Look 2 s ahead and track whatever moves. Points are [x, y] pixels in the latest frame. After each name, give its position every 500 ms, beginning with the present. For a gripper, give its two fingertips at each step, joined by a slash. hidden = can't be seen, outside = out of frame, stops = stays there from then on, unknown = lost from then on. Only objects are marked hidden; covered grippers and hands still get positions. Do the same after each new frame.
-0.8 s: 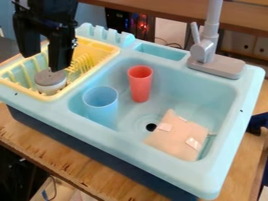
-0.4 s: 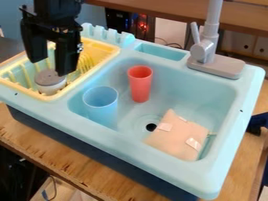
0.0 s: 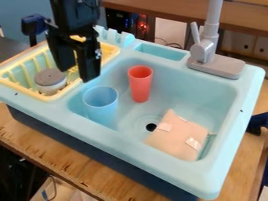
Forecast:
white container with gray top: [51, 82] [50, 82] [46, 81] [40, 79] [33, 77]
black robot gripper: [68, 69]/[89, 80] [69, 79]/[90, 88] [63, 84]/[83, 91] [45, 84]/[65, 88] [28, 83]/[47, 85]

